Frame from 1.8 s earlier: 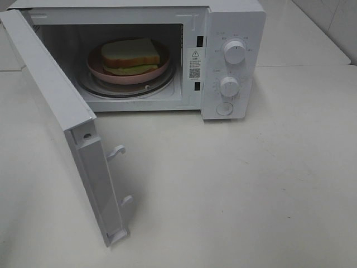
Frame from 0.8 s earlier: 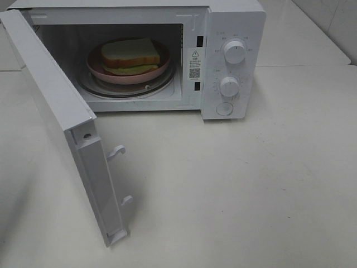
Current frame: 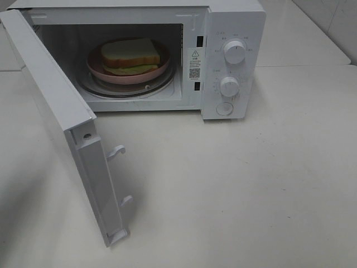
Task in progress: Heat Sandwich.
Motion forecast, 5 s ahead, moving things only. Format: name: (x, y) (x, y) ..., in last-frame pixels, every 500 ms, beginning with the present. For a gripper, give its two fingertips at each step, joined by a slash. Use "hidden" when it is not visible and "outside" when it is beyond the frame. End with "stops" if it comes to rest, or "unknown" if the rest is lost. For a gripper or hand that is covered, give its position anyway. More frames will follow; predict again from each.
white microwave door: (60, 116) (60, 116) (60, 116) (71, 112) (94, 98) (112, 79) (113, 73) (114, 70) (114, 69) stops
left gripper: outside (1, 103)/(1, 109) (28, 108)/(27, 115) (54, 110)/(52, 116) (85, 98)/(84, 103) (110, 79)/(112, 84) (136, 74)/(136, 80) (149, 66)/(149, 72) (155, 63)/(155, 69) (157, 62)/(157, 68) (160, 62)/(160, 68)

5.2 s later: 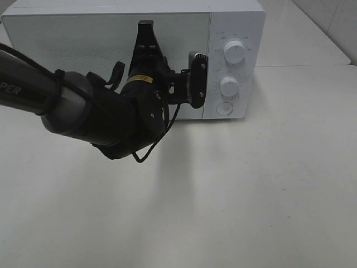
left gripper: (161, 62)/(161, 68) (142, 58)/(143, 63) (120, 52)/(122, 58) (98, 47)/(101, 52) (46, 21)/(58, 26) outside outside outside outside outside outside

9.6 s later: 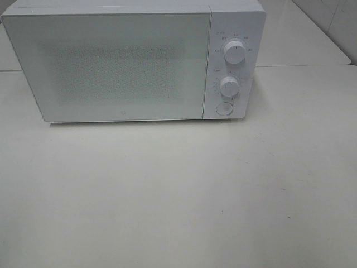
right gripper: outside outside (294, 39)/(340, 26) (237, 76)/(276, 66) (224, 93)/(261, 87) (211, 86)/(247, 84) (213, 86)/(247, 85) (215, 86)/(246, 85) (216, 87)/(243, 86) (219, 87)/(240, 86) (222, 85)/(237, 89)

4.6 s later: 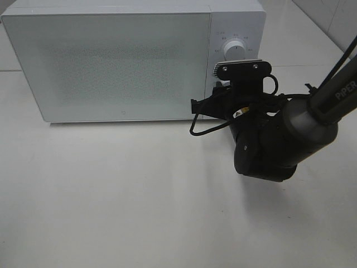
right gripper: (220, 87)/(239, 86) (222, 84)/(236, 89) (225, 81)/(234, 92) (227, 78)/(231, 95) (230, 78)/(228, 95) (230, 78)/(228, 95) (225, 75)/(224, 100) (218, 74)/(221, 106) (205, 73)/(220, 99) (202, 103)/(221, 99) (266, 119)/(276, 116)

